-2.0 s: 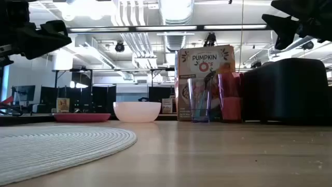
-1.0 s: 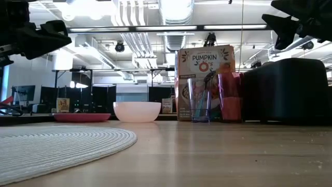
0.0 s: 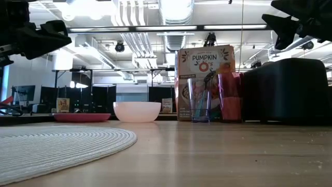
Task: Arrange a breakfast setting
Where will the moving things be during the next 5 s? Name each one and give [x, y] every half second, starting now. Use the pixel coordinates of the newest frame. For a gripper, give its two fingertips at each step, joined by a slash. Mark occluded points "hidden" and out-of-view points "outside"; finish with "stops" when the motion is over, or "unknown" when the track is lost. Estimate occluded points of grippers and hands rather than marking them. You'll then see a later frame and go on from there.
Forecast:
robot's left gripper: [71, 43]/[66, 44] [71, 43]/[66, 44] [71, 43]/[66, 44] [71, 43]/[66, 44] [71, 42]/[66, 44] [71, 43]/[66, 44] [71, 42]/[66, 44] [71, 6]/[68, 5] outside outside outside

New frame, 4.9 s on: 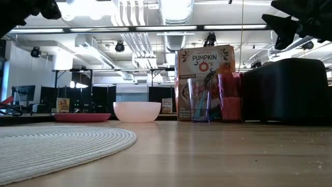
round white woven placemat: [23, 148] [23, 148] [23, 148] [23, 148] [23, 148] [23, 148] [23, 148] [49, 148] [106, 144] [142, 137] [161, 133]
robot's left gripper: outside outside [104, 35]/[103, 31] [98, 60]/[98, 55] [74, 93]/[72, 90] [14, 115]/[8, 113] outside [37, 139]/[32, 140] [117, 134]/[116, 134] [159, 125]/[160, 126] [173, 122]/[174, 121]

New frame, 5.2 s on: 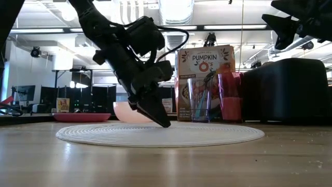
round white woven placemat: [160, 133] [158, 135] [158, 135] [160, 135] [186, 135] [180, 134] stops
robot's left gripper: [167, 127]/[168, 126] [166, 127]/[168, 126] [166, 119]/[167, 118] [153, 128]/[154, 128] [169, 132]/[171, 132] [167, 123]/[168, 123] [152, 100]/[152, 100] [136, 85]/[138, 85] [142, 93]/[145, 93] [139, 103]/[141, 105] [139, 110]/[139, 110]

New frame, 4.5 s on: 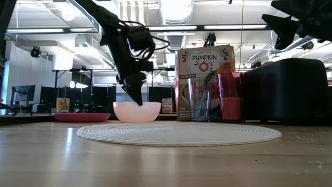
pale pink bowl: [137, 112] [137, 110] [137, 108] [148, 96] [168, 78] [194, 73] [207, 83] [217, 97] [220, 107] stops
robot's left gripper: [139, 103]/[141, 105] [139, 110]/[139, 110] [141, 109]/[141, 109] [152, 93]/[152, 93] [170, 71]/[170, 71] [199, 57]/[199, 57] [214, 78]/[214, 78] [224, 93]/[224, 93] [223, 95]/[223, 95] [212, 71]/[213, 71] [149, 74]/[147, 75]

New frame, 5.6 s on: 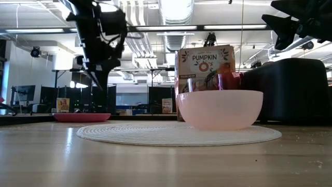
dark pink plate: [82, 117] [82, 117] [83, 116] [84, 115] [89, 114] [100, 112] [106, 103] [113, 94] [114, 104] [116, 115] [117, 122]
robot's left gripper: [102, 90]/[105, 91] [99, 105]/[101, 106] [93, 114]/[96, 115] [98, 119]/[100, 120] [99, 121]/[99, 121] [119, 107]/[119, 107] [135, 75]/[135, 75] [116, 76]/[116, 76] [115, 99]/[115, 99] [120, 98]/[120, 98] [146, 71]/[147, 71]

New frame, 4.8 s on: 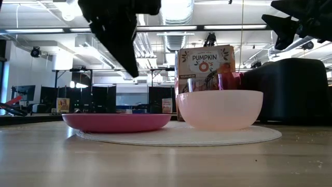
clear purple-tinted cup: [200, 100] [200, 100] [200, 100] [200, 100] [200, 100] [200, 100] [200, 100] [200, 100] [200, 100] [194, 99] [190, 96]
utensil with teal handle: [204, 94] [204, 94] [204, 94] [204, 94] [204, 94] [204, 94] [204, 94] [204, 94] [204, 94] [196, 94] [188, 90]
robot's left gripper: [137, 74]/[137, 74] [157, 74]/[157, 75] [154, 92]/[155, 94] [179, 76]/[180, 78] [193, 63]/[193, 65] [190, 65]/[190, 67] [196, 70]/[196, 72] [195, 71]/[195, 72] [194, 79]/[193, 81] [193, 82]/[193, 83] [192, 82]/[192, 82]

